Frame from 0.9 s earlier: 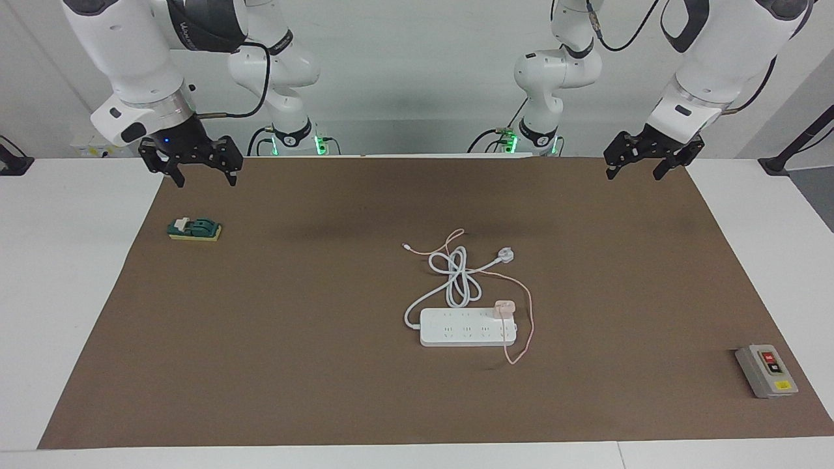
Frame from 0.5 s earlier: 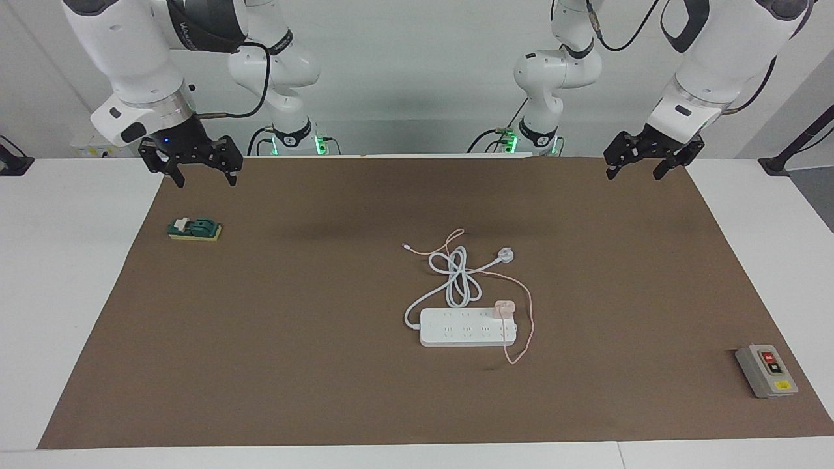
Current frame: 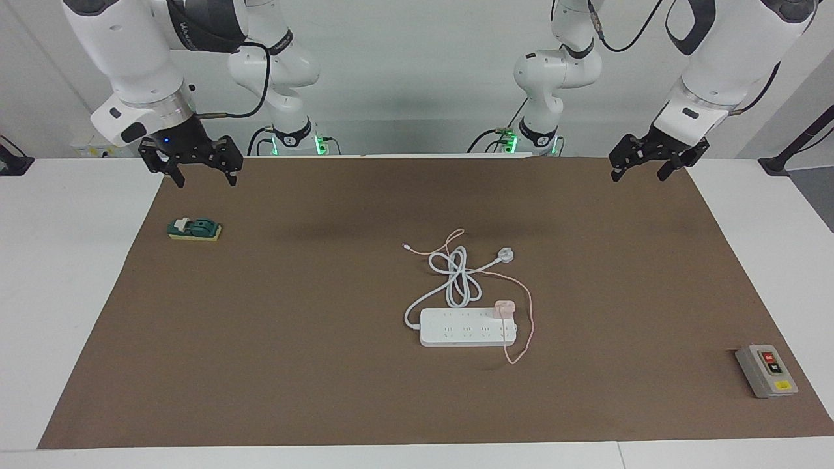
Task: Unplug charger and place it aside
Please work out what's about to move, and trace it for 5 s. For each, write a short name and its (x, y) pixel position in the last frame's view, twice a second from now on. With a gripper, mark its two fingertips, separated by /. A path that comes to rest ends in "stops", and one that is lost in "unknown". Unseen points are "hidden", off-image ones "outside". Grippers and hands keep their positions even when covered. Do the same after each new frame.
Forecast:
pink charger with cable: (504, 307) (504, 307) (504, 307) (504, 307) (504, 307) (504, 307) (504, 307) (504, 307) (507, 306) (530, 295) (593, 270)
robot's left gripper: (617, 178)/(660, 177) (618, 193)/(652, 179) (583, 255)/(596, 225) (541, 311)/(539, 275) (522, 330)/(517, 294) (512, 330)/(507, 296) (505, 318)/(504, 307) (505, 317)/(504, 307) (505, 317)/(504, 307) (530, 305)/(529, 294) (613, 272)/(615, 261)
robot's right gripper: (184, 184)/(232, 182) (214, 189)/(255, 192) (326, 217)/(348, 239) (407, 250)/(415, 283) (448, 291)/(450, 328) (446, 301)/(453, 336) (442, 305)/(451, 340) stops

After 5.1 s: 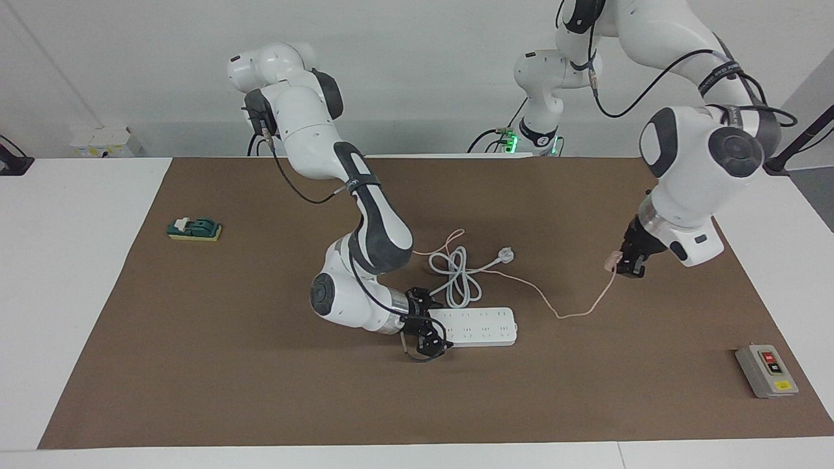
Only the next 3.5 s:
pink charger with cable: (614, 262) (626, 282) (615, 284) stops
robot's left gripper: (633, 266)/(635, 255) (654, 264)/(665, 244) (649, 253)/(681, 235) (624, 200)/(664, 189) (617, 195)/(660, 191) (616, 185)/(659, 182) (612, 189)/(654, 186) (622, 189)/(665, 187)
robot's right gripper: (442, 310)/(451, 344) (395, 307)/(401, 346) (309, 270)/(337, 294) (185, 249)/(233, 248) (161, 211)/(213, 207) (164, 194)/(213, 191) (178, 187)/(226, 184) (179, 186)/(226, 183)

